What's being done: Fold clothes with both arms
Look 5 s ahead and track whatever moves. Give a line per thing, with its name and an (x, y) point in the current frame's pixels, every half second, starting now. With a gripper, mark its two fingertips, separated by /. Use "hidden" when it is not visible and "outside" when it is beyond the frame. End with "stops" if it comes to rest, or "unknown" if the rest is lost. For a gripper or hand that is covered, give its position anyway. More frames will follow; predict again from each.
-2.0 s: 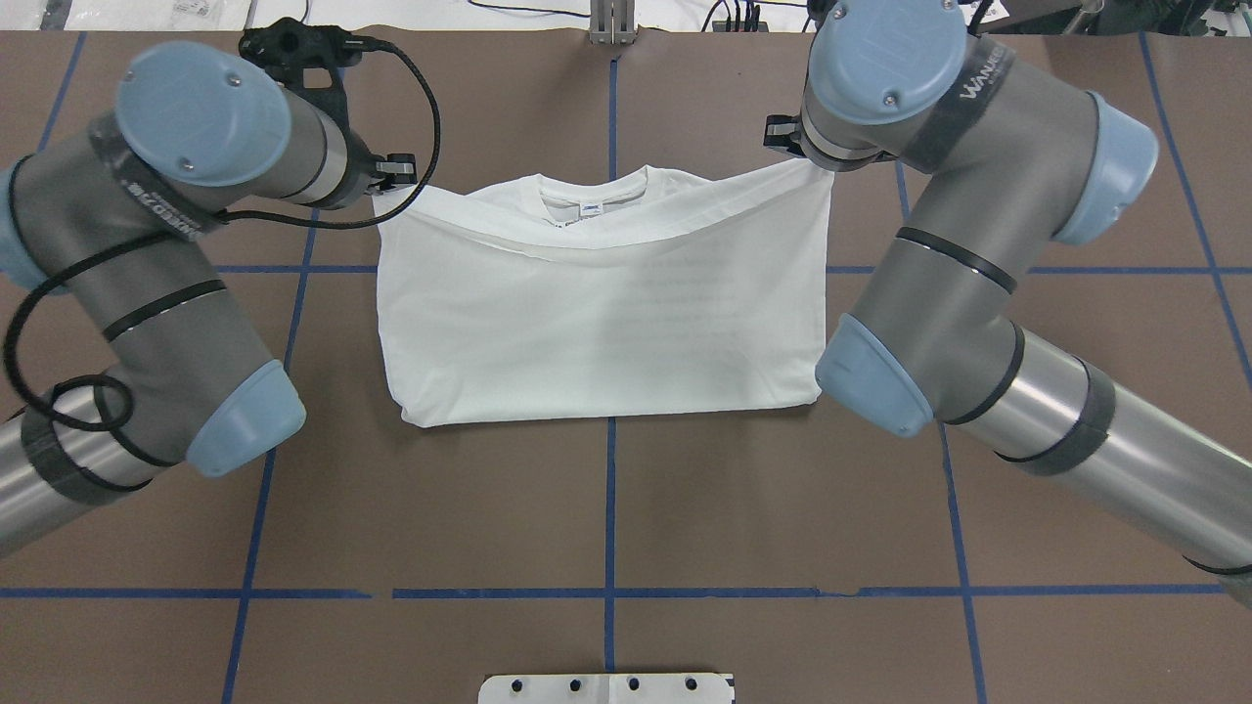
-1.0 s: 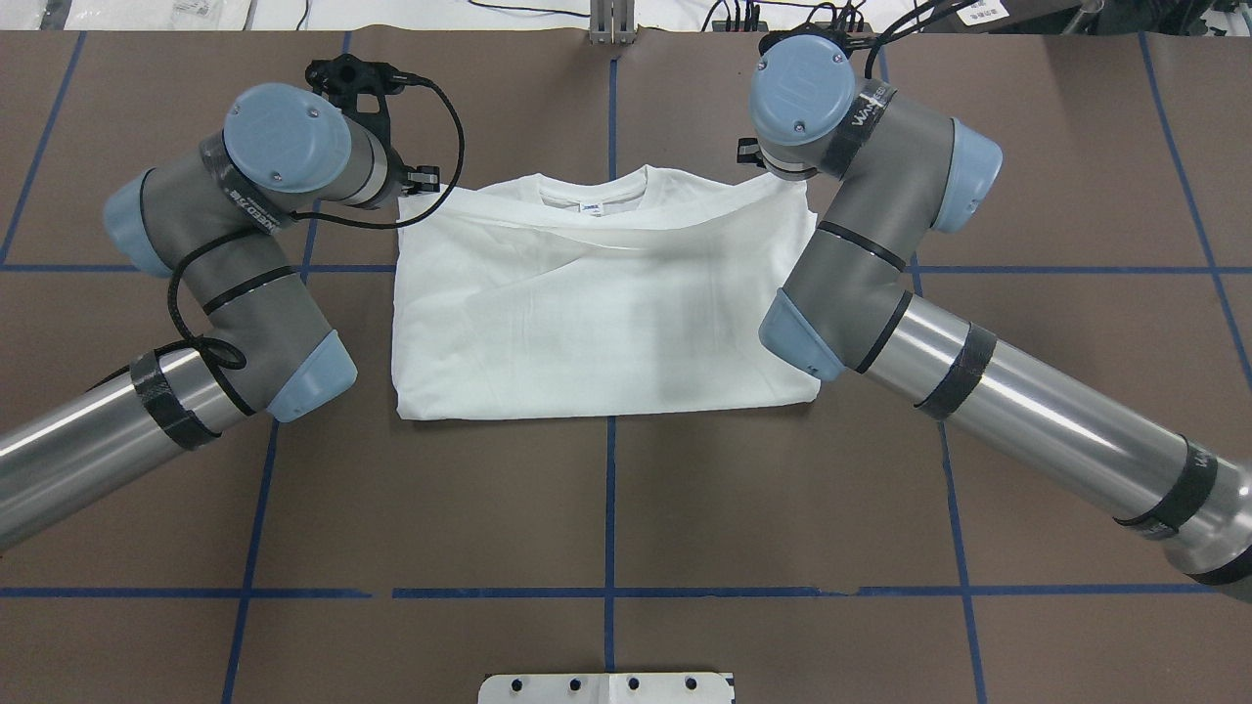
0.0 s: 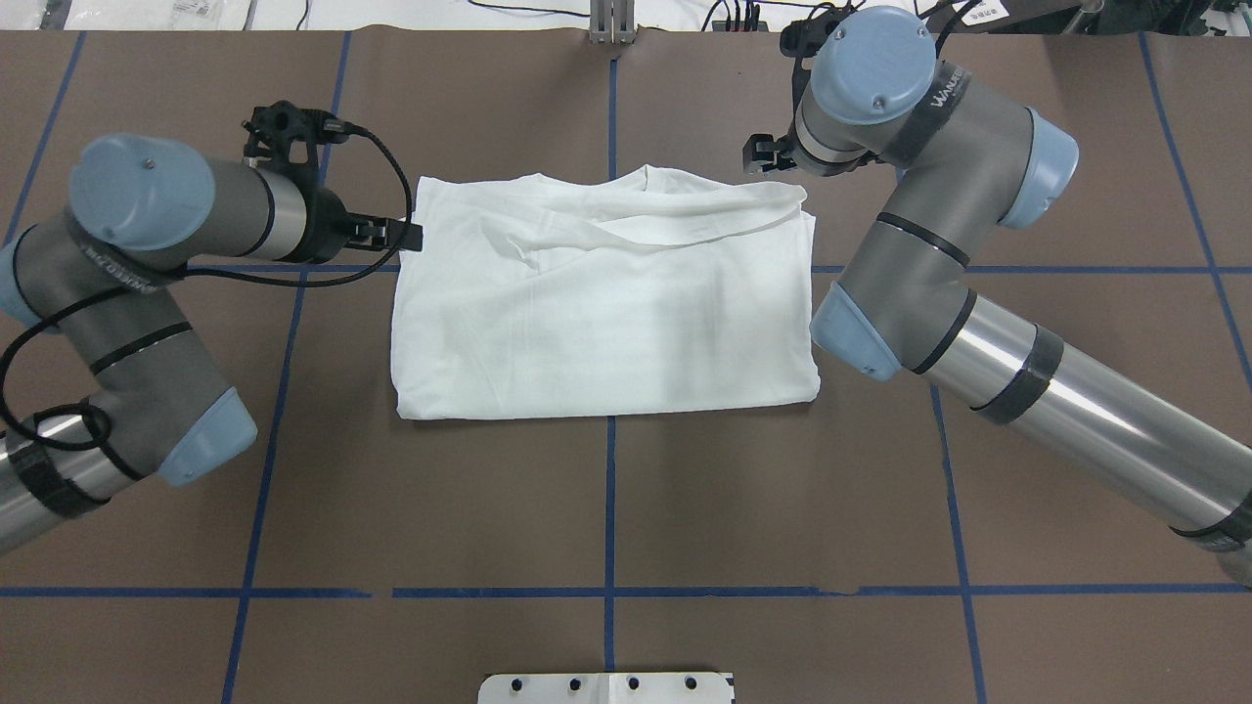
white t-shirt: (606, 297) (606, 297) (606, 297) (606, 297) (602, 297) (551, 288) (480, 266) (472, 242) stops
robot's left gripper: (356, 237)/(419, 244) (363, 348)/(426, 350) (378, 372)/(429, 373) (406, 391)/(429, 392) (415, 397)/(416, 397) (331, 311)/(332, 311) (295, 146)/(296, 146) (323, 95)/(334, 98) (294, 111)/(349, 123) stops
robot's right gripper: (771, 170)/(839, 165) (770, 174)/(846, 168) (767, 176)/(843, 170) (766, 177)/(842, 171) (762, 182)/(838, 176) (750, 188)/(826, 182) (730, 195)/(806, 191) (679, 212)/(754, 213) (597, 199)/(662, 212) (597, 220)/(636, 228) (605, 227)/(634, 232)

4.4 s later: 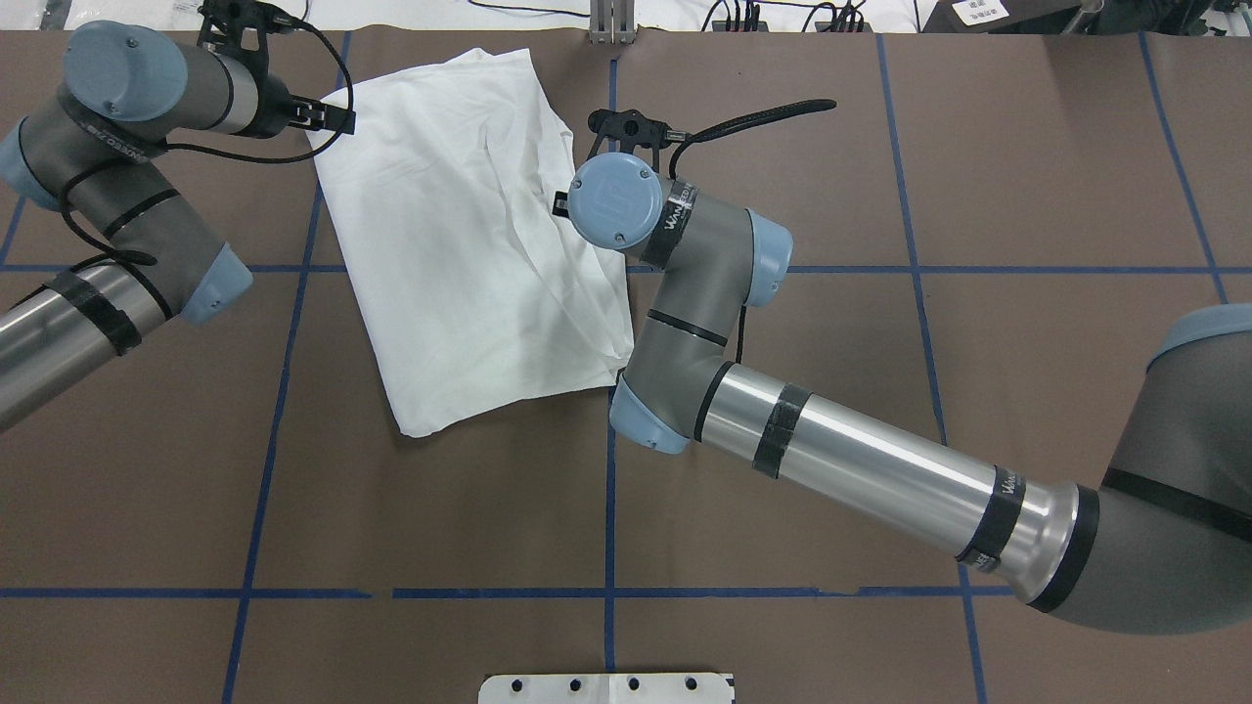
white t-shirt: (472, 242) (472, 242) (472, 242) (472, 242) (472, 242) (546, 283) (573, 297) (588, 304) stops
robot's right gripper: (592, 216)/(635, 224) (607, 226)/(637, 231) (597, 230)/(627, 235) (602, 231)/(617, 233) (604, 232)/(606, 232) (670, 301)/(672, 301) (709, 337)/(722, 338) (625, 299)/(689, 303) (596, 289)/(658, 289) (623, 297)/(656, 295) (643, 291)/(643, 291)

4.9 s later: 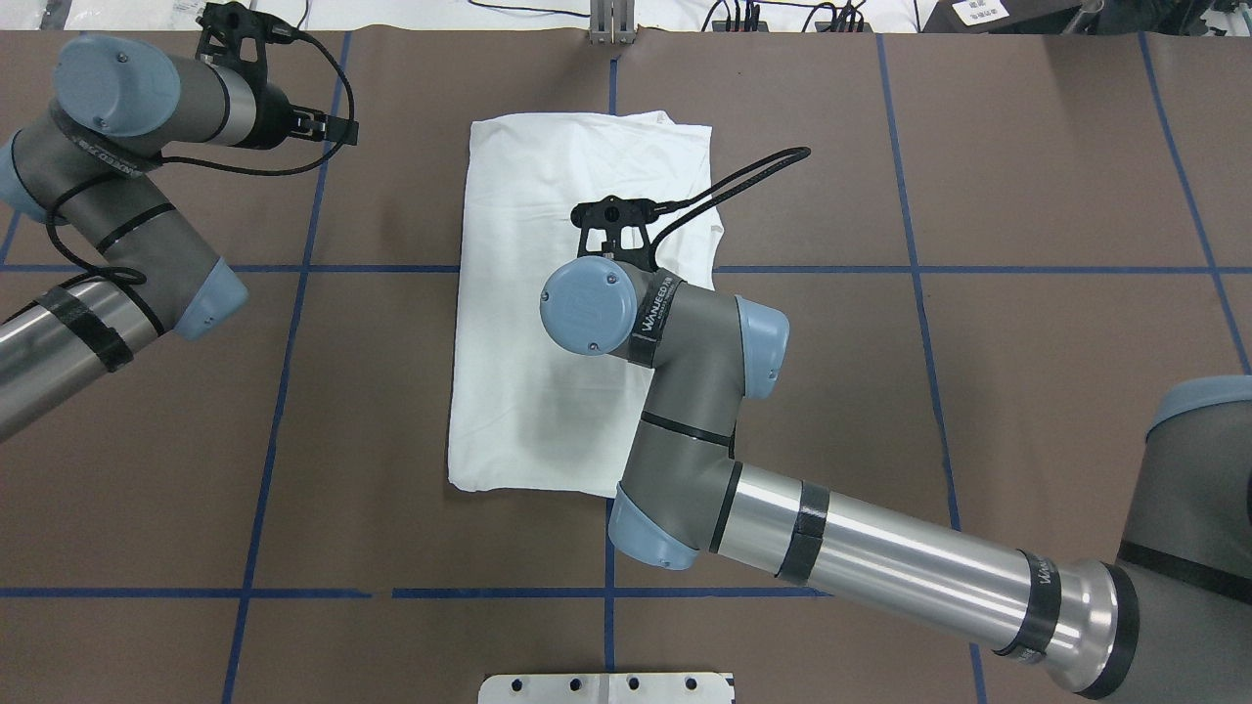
robot's left gripper: (291, 119)/(355, 134) (291, 120)/(355, 134) (292, 119)/(356, 134) (292, 119)/(356, 133) (293, 119)/(357, 133) (318, 135)/(380, 142) (348, 238)/(408, 231) (386, 381)/(449, 372) (427, 446)/(493, 438) (447, 477)/(513, 472) (461, 483)/(512, 480)
robot's right gripper: (639, 294)/(643, 293) (673, 272)/(673, 272) (714, 270)/(717, 269) (672, 267)/(727, 258) (631, 232)/(701, 227) (613, 229)/(685, 231) (673, 295)/(748, 304) (709, 361)/(785, 374) stops

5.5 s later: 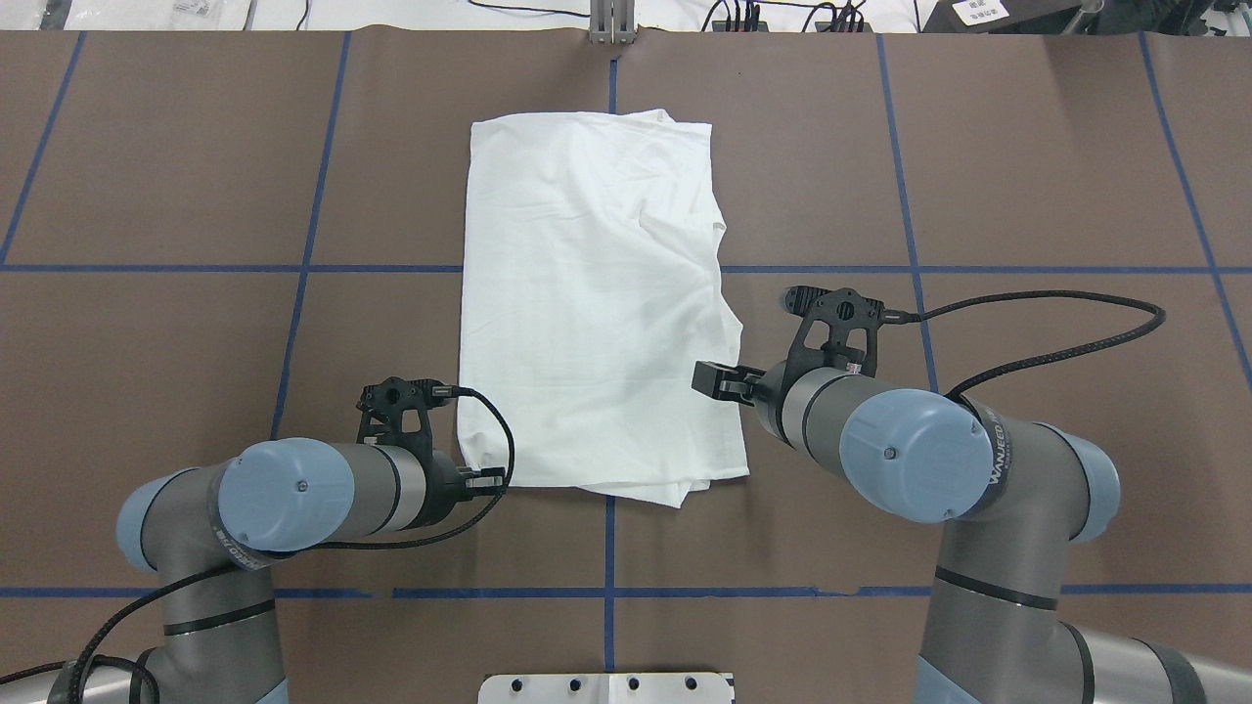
white t-shirt: (595, 307) (595, 307) (595, 307) (595, 307) (595, 307) (595, 307) (595, 307) (596, 308) (605, 356) (611, 402) (612, 404)
robot's left gripper: (484, 482)/(496, 482) (491, 480)/(493, 480) (493, 479)/(495, 479) (495, 479)/(496, 479) (495, 478)/(496, 478) (495, 478)/(497, 478) (495, 478)/(497, 478) (497, 476)/(499, 476) (492, 483)/(494, 483) (448, 515)/(451, 515) (472, 475)/(474, 475)
robot's right gripper: (710, 371)/(785, 384) (704, 398)/(773, 428) (685, 442)/(747, 488) (662, 453)/(719, 502) (647, 453)/(701, 500) (647, 454)/(697, 499) (655, 462)/(683, 487) (670, 471)/(672, 473) (687, 487)/(689, 489) (722, 535)/(725, 537) (705, 467)/(708, 469)

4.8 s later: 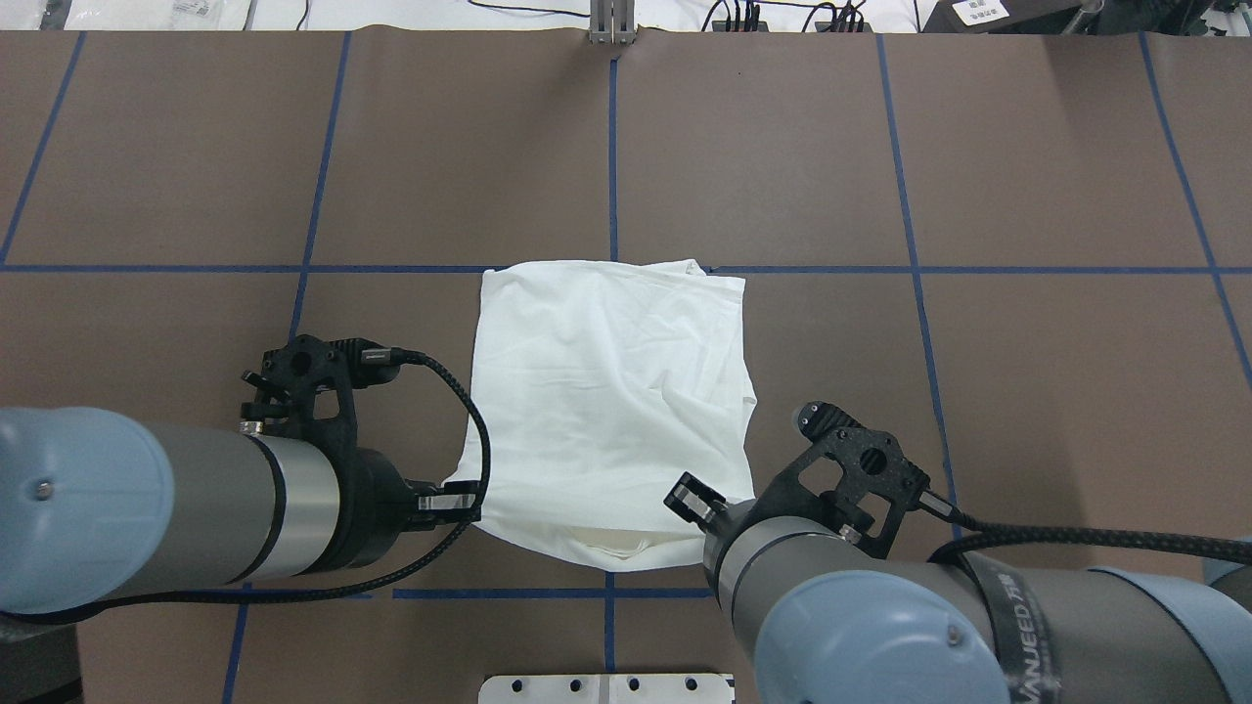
white t-shirt: (612, 415) (611, 391) (610, 380) (603, 368) (599, 353) (597, 344) stops
robot's left gripper: (463, 505)/(465, 505) (482, 429)/(485, 428) (491, 340)/(493, 339) (499, 294)/(501, 294) (489, 266)/(491, 266) (464, 246)/(503, 244) (405, 217)/(475, 222) stops
robot's right gripper: (722, 515)/(724, 517) (683, 397)/(686, 399) (666, 310)/(668, 311) (660, 286)/(661, 287) (671, 269)/(674, 270) (639, 244)/(683, 264) (609, 247)/(677, 273) (622, 235)/(672, 258) (636, 244)/(678, 262) (644, 250)/(683, 265) (670, 261)/(671, 261)

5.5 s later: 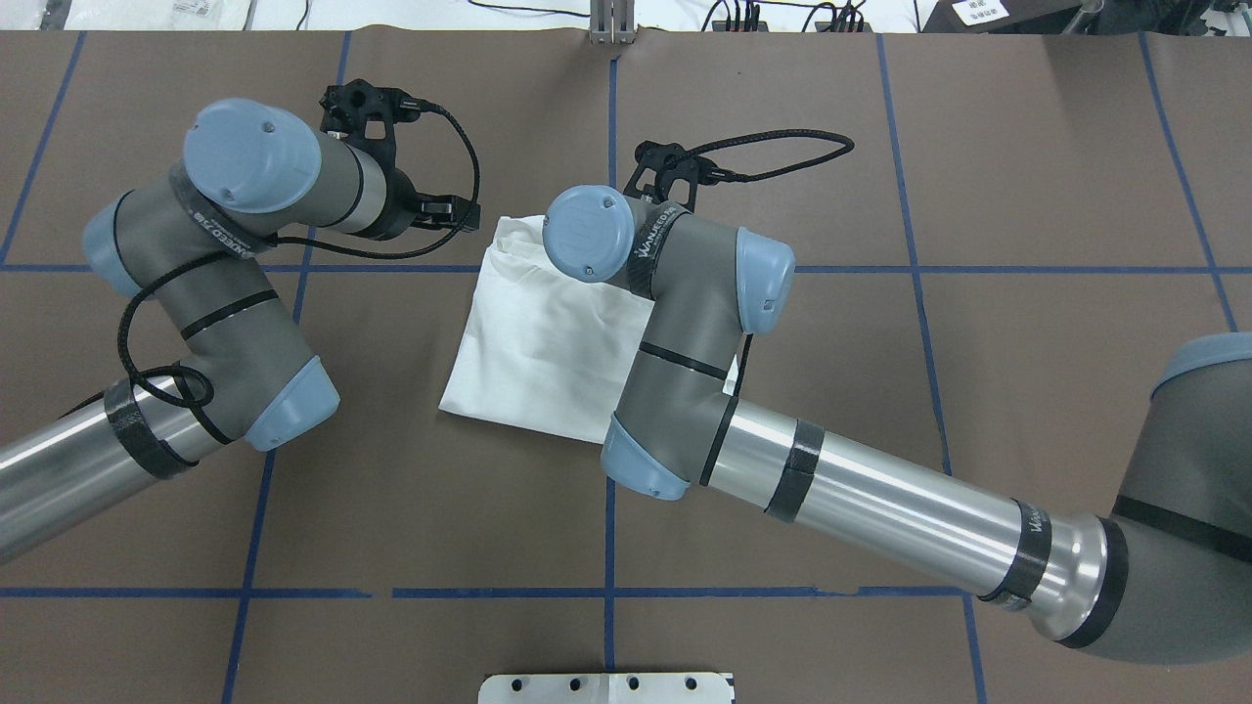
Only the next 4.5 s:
white t-shirt: (599, 342) (624, 325) (625, 325) (626, 325) (626, 325) (627, 324) (634, 317) stops
robot's left gripper: (400, 218)/(469, 223) (400, 218)/(470, 223) (399, 216)/(469, 223) (362, 192)/(430, 207) (346, 181)/(414, 198) (346, 181)/(414, 198) (346, 181)/(414, 198) (348, 181)/(416, 198) (329, 185)/(397, 203) (144, 157)/(217, 191)
robot's right gripper: (691, 254)/(692, 254) (717, 245)/(721, 246) (654, 221)/(701, 229) (571, 272)/(642, 281) (571, 312)/(640, 316) (613, 278)/(678, 279) (645, 215)/(710, 215) (641, 170)/(710, 171) (677, 155)/(752, 155) (894, 149)/(979, 134)

